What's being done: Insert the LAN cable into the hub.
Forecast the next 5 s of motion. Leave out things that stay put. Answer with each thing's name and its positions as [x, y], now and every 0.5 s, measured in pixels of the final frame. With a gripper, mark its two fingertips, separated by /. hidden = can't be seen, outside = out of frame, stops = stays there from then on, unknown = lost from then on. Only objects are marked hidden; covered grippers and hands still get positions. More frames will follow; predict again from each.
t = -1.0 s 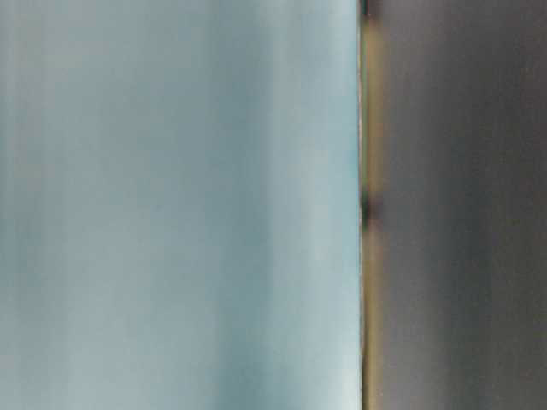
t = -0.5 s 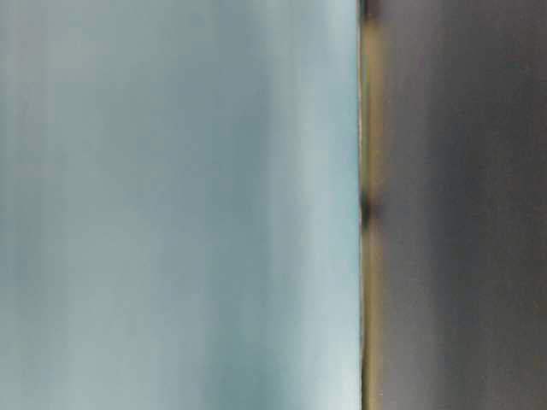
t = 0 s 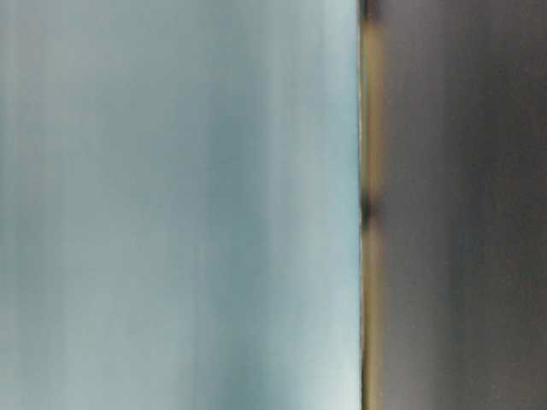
grey USB hub: hidden hidden hidden hidden hidden [534, 316] [492, 344] [465, 365] [461, 362] [442, 354] [425, 335]
left gripper: outside outside outside outside [545, 393]/[543, 372] [545, 371]/[527, 350] [506, 376]/[478, 358] [482, 388]/[451, 371] [476, 383]/[445, 366] [456, 367]/[426, 350] [441, 346]/[411, 329]
right gripper: outside [337, 6]/[331, 14] [356, 21]/[348, 32] [346, 31]/[337, 42] [349, 29]/[340, 40] [377, 14]/[369, 26] [456, 32]/[430, 49] [545, 66]/[534, 98] [545, 108]/[545, 138] [545, 124]/[543, 135] [539, 163]/[526, 167]

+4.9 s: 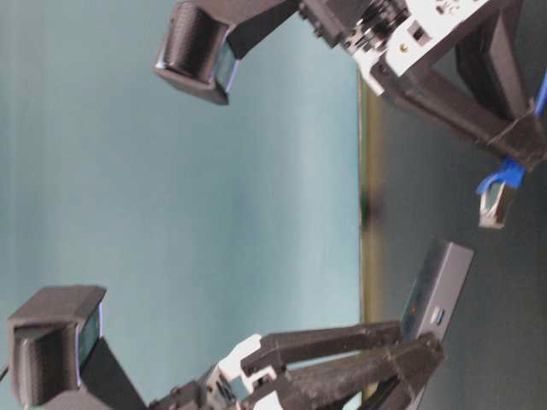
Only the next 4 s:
grey USB hub: [424, 335] [428, 333] [434, 336] [433, 325] [436, 318] [447, 317] [440, 311] [456, 302] [468, 312]
blue LAN cable: [515, 164] [506, 160] [501, 164] [509, 171] [516, 175] [518, 176] [512, 175] [520, 173] [519, 174]
left gripper: [440, 347]/[410, 330] [447, 342]/[416, 325] [450, 346]/[420, 329] [452, 329]/[421, 310] [458, 320]/[426, 299] [469, 321]/[435, 299] [465, 311]/[432, 291] [482, 297]/[448, 278] [491, 310]/[459, 290]
right gripper: [541, 160]/[528, 164] [526, 178]/[512, 182] [517, 184]/[503, 188] [533, 170]/[519, 172] [544, 161]/[530, 162] [545, 160]/[532, 161] [541, 161]/[527, 162] [545, 160]/[533, 160] [544, 168]/[530, 169]

